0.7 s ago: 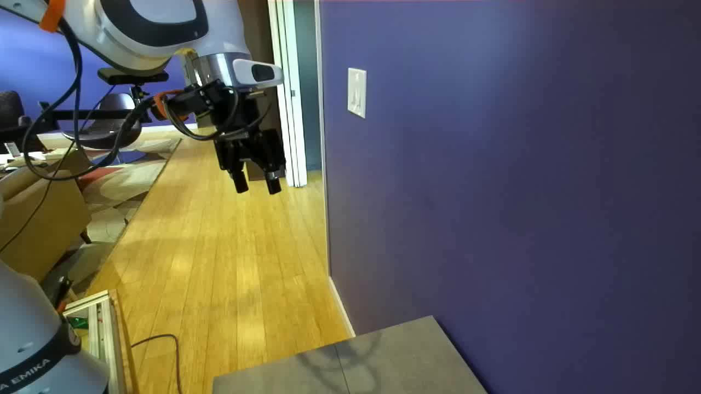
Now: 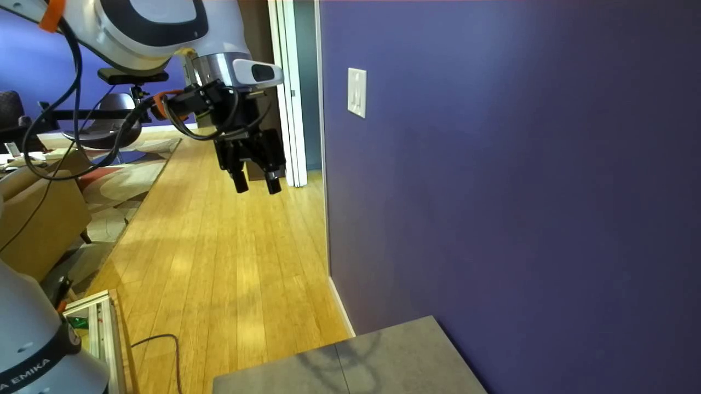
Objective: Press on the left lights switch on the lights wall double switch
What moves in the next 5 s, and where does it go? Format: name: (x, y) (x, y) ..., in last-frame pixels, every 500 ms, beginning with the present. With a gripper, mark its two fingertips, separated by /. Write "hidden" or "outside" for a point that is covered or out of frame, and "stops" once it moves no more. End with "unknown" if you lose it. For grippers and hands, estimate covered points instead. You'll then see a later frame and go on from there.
gripper: (276, 192)/(247, 191) (256, 185)/(234, 176) (250, 165)/(238, 146) (265, 146)/(260, 120) (278, 125)/(278, 95) (280, 124)/(280, 93) (288, 112)/(292, 81) (306, 90)/(307, 73) (324, 88)/(324, 88) (335, 95)/(335, 94) (345, 94)/(345, 94)

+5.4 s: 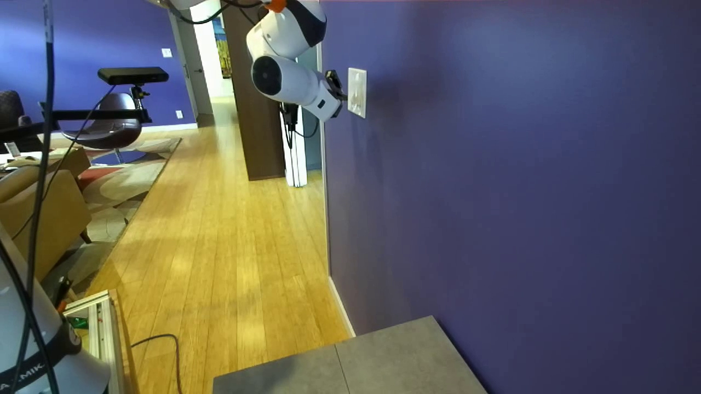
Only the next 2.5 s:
gripper: (344, 99)/(344, 99) (349, 96)/(349, 96) (335, 107)/(335, 107) (290, 129)/(289, 119) (294, 170)/(290, 150) (309, 207)/(305, 184)

